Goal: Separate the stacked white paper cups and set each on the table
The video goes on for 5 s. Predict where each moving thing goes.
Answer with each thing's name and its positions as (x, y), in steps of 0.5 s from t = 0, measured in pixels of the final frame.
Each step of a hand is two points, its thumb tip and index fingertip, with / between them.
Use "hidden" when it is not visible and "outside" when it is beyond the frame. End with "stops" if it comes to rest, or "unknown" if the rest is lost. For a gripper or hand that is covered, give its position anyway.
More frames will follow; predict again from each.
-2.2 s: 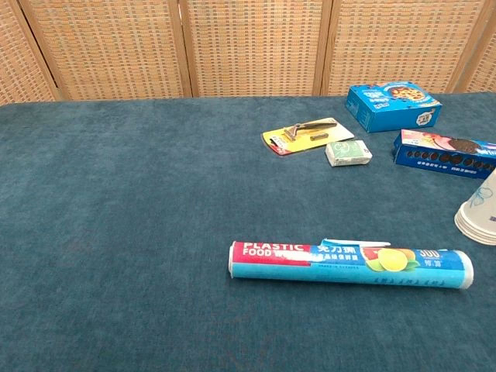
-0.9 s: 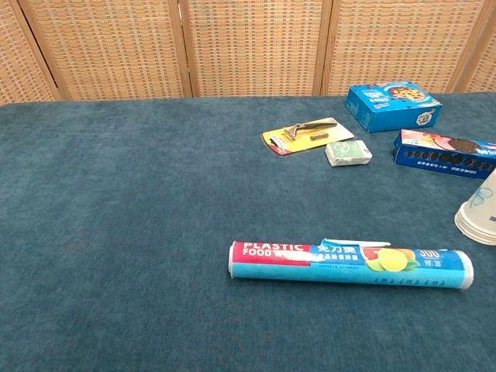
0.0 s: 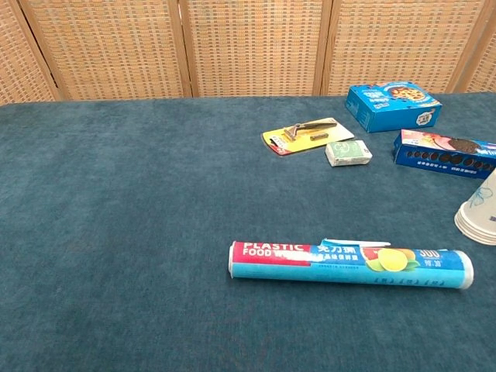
single white paper cup: (491, 205) (491, 205) (491, 208) (477, 183) (427, 117) (362, 67) (319, 47) (304, 38) (298, 34) (284, 29) (258, 28)
stack of white paper cups: (487, 210) (487, 210) (487, 213) (473, 189) (421, 124) (356, 74) (313, 54) (298, 45) (292, 41) (277, 35) (250, 34)
left robot hand: outside outside outside outside outside outside outside (55, 96)/(38, 44) (80, 92)/(68, 50) (127, 84)/(123, 60) (165, 74)/(163, 56)
right robot hand: outside (494, 221)/(491, 167) (494, 224)/(488, 175) (482, 204)/(470, 159) (427, 142)/(421, 93) (361, 90)/(365, 39) (318, 68)/(329, 18) (303, 58)/(316, 10) (297, 52)/(310, 6) (283, 44)/(297, 3) (256, 39)/(272, 5)

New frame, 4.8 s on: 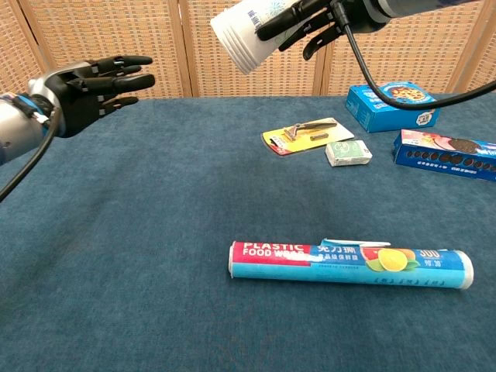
single white paper cup: (260, 24) (256, 34) (260, 36) (263, 39) (267, 41) (270, 41) (270, 44) (271, 44) (274, 42) (283, 34) (310, 25)
stack of white paper cups: (253, 29) (248, 40) (252, 42) (257, 45) (260, 46) (263, 46) (263, 49) (264, 49) (265, 49) (256, 51) (212, 72)
left robot hand: (153, 80)/(151, 60) (185, 65)/(181, 51) (197, 63)/(189, 57) (213, 60)/(202, 58) (232, 60)/(220, 58) (236, 61)/(227, 58) (241, 63)/(231, 61) (250, 57)/(235, 58) (248, 60)/(234, 61) (242, 63)/(228, 63) (212, 83)/(196, 78)
right robot hand: (258, 34)/(274, 1) (254, 46)/(270, 11) (257, 49)/(273, 13) (261, 52)/(277, 15) (265, 53)/(281, 17) (268, 53)/(283, 17) (268, 56)/(283, 20) (269, 57)/(285, 20) (272, 55)/(287, 18) (280, 48)/(296, 11) (305, 40)/(322, 2)

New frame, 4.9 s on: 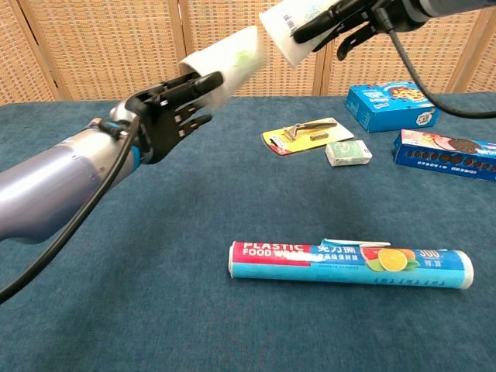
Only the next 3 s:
single white paper cup: (300, 22) (349, 36) (400, 77) (426, 125) (412, 166) (407, 182) (408, 182)
stack of white paper cups: (222, 67) (173, 88) (125, 112) (97, 141) (81, 147) (62, 192) (39, 223)
left robot hand: (222, 78)/(205, 75) (174, 100)/(157, 89) (123, 129)/(111, 109) (89, 162)/(85, 131) (65, 170)/(75, 121) (47, 177)/(70, 107) outside
right robot hand: (295, 36)/(312, 0) (345, 53)/(361, 10) (398, 96)/(409, 47) (432, 138)/(434, 88) (447, 148)/(435, 102) (463, 150)/(444, 101) outside

